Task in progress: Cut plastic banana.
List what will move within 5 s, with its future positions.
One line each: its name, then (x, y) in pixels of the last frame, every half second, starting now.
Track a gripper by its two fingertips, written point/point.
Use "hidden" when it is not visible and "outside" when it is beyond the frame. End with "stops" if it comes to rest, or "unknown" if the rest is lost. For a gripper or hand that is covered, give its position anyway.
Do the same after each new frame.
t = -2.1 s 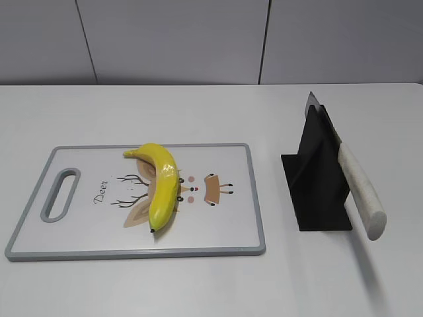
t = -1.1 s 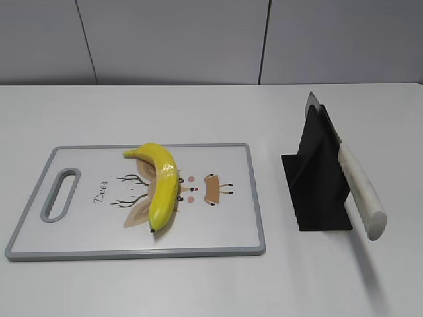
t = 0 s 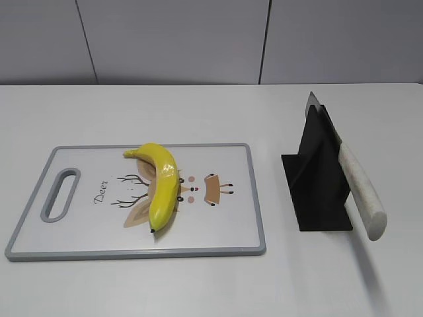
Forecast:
white-handled kitchen knife: (346, 160) (346, 160) (346, 160) (346, 160) (346, 161) (345, 159) (348, 151) (360, 137) (370, 125) (384, 93) (347, 48)
robot's right gripper: outside outside outside (367, 213)/(411, 215) (348, 212)/(380, 213) (348, 214)/(362, 215) (351, 206)/(365, 206) (363, 189)/(377, 190) (385, 172)/(399, 172) (399, 143)/(414, 144) (395, 93)/(407, 88)

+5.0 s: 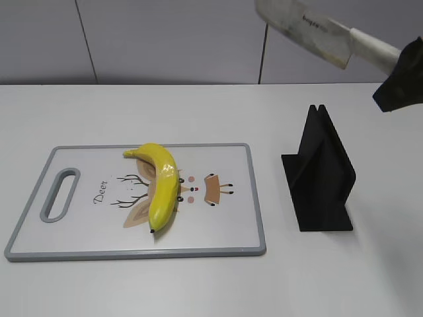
white-handled kitchen knife: (344, 45) (288, 114) (215, 102) (170, 103) (172, 104) (175, 110) (179, 116) (185, 161) (185, 163) (184, 153) (181, 114)
robot's left gripper: outside outside outside (77, 67)/(69, 111) (103, 97)/(97, 131) (97, 116)/(97, 116) (106, 120)/(106, 120) (130, 175)/(130, 175) (131, 176)/(131, 177) (131, 174)/(131, 175) (121, 114)/(121, 115)
robot's right gripper: (393, 97)/(404, 90) (369, 136)/(370, 124) (299, 110)/(297, 100) (242, 107)/(240, 98) (243, 108)/(241, 99) (237, 105)/(236, 96) (240, 123)/(239, 115) (242, 177)/(241, 170) (243, 179)/(243, 172) (243, 177)/(242, 170) (245, 118)/(244, 110)

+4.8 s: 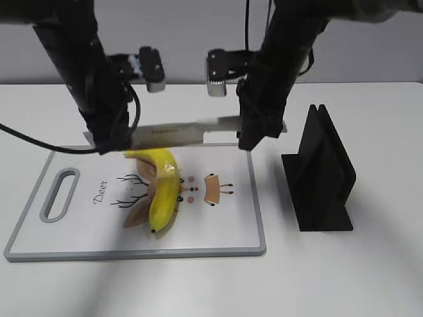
white-handled kitchen knife: (182, 133) (178, 77) (175, 79) (175, 79) (200, 44) (264, 37) (342, 50) (372, 80) (376, 110) (371, 116) (365, 119)
robot's left gripper: (128, 147)/(128, 148) (112, 86)/(112, 86) (126, 65)/(130, 97) (96, 24)/(106, 67) outside outside outside stops
robot's right gripper: (244, 151)/(244, 143) (246, 89)/(245, 80) (239, 88)/(239, 80) (239, 88)/(239, 80) (243, 66)/(249, 61) (275, 35)/(286, 32) (366, 57)/(378, 55) (393, 122)/(407, 120) (400, 143)/(414, 142) (387, 147)/(400, 147) (379, 149)/(392, 149)

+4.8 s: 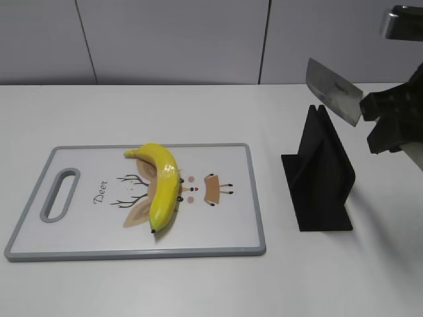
white-handled kitchen knife: (368, 114) (362, 125) (360, 125) (362, 116) (364, 106) (366, 107) (365, 120) (360, 130) (353, 146) (346, 160) (346, 160)
robot's right gripper: (382, 144)/(396, 144) (373, 157)/(386, 157) (368, 162)/(381, 162) (370, 160)/(383, 161) (373, 144)/(386, 144) (377, 131)/(391, 132) (372, 142)/(386, 143) (365, 162)/(379, 163) (361, 167)/(375, 168) (347, 169)/(389, 171) (363, 140)/(405, 136)

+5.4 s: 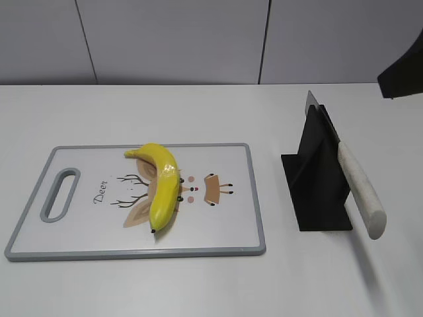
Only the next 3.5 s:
robot's right gripper: (400, 84)/outside outside outside stops

